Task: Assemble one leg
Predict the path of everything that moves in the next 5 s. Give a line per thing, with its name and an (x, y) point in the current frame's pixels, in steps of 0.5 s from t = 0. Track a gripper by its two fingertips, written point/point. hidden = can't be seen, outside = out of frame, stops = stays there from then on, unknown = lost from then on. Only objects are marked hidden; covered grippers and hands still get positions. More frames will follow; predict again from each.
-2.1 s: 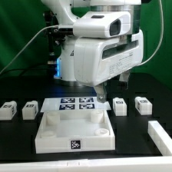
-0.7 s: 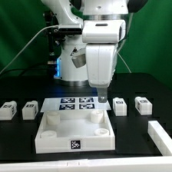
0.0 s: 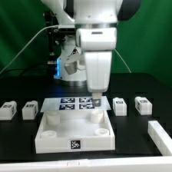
white square tabletop: (76, 131) (76, 131) (76, 131) (73, 134) (71, 135) (71, 135) (96, 139) (119, 143) (122, 144) stops
gripper: (98, 104)/(96, 95) (82, 119)/(82, 108) (77, 124)/(78, 113) (77, 120)/(78, 117) (78, 119)/(78, 118) (78, 119)/(78, 118) (96, 122)/(96, 121) (117, 126)/(117, 125) (117, 127)/(116, 125) (118, 133)/(114, 120) (118, 133)/(114, 120)

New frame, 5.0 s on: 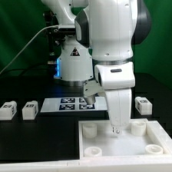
gripper: (118, 133)/(114, 120) (121, 126)/(121, 114) (140, 111)/(157, 102) (142, 108)/(165, 102) (143, 104)/(166, 99) (141, 100)/(163, 97) (138, 105)/(159, 103) (141, 107)/(162, 105) (141, 108)/(162, 106) (147, 107)/(156, 107) (147, 107)/(156, 107)

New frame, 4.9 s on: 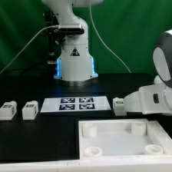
white table leg with tags: hidden hidden (145, 75) (147, 70) (145, 68) (139, 61) (144, 80) (150, 96) (153, 109) (155, 117) (157, 122)
gripper: (147, 107)/(156, 107) (147, 104)/(157, 103) (142, 75)/(153, 74) (145, 66)/(156, 65) (139, 60)/(151, 58) (134, 49)/(148, 48) (138, 73)/(152, 71) (141, 88)/(156, 86) (146, 104)/(161, 101) (148, 110)/(163, 107) (148, 119)/(162, 116)

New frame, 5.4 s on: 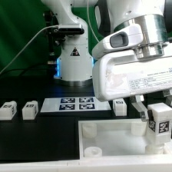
white table leg with tags: (159, 127) (159, 126) (158, 125) (157, 126) (155, 131) (157, 132) stops
gripper: (152, 120)/(167, 117) (155, 119)/(170, 116) (155, 116)/(169, 113) (151, 118)/(165, 115) (149, 123)/(163, 120) (151, 125)/(165, 122) (147, 126)/(169, 121) (142, 127)/outside (142, 127)/outside (141, 114)/(170, 107) (141, 114)/(170, 107)

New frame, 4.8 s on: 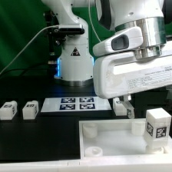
gripper: (141, 114)/(170, 107) (141, 114)/(170, 107) (139, 113)/(168, 105) (139, 110)/(169, 100) (139, 114)/(170, 104) (144, 122)/outside (148, 123)/outside (153, 121)/(167, 116) (152, 120)/(169, 118) (150, 119)/(168, 121) (154, 118)/(167, 123)

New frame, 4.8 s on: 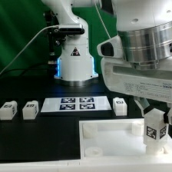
white table leg with tags: (156, 132) (155, 133) (155, 132) (156, 132) (156, 132) (157, 132) (153, 133) stops
gripper: (152, 118)/(168, 122) (156, 118)/(164, 123) (152, 117)/(170, 126) (143, 121)/outside (140, 125)/outside (151, 123)/(169, 123) (150, 122)/(164, 126) (153, 121)/(159, 124) (145, 121)/(169, 125) (133, 126)/(170, 122) (143, 125)/(161, 123)

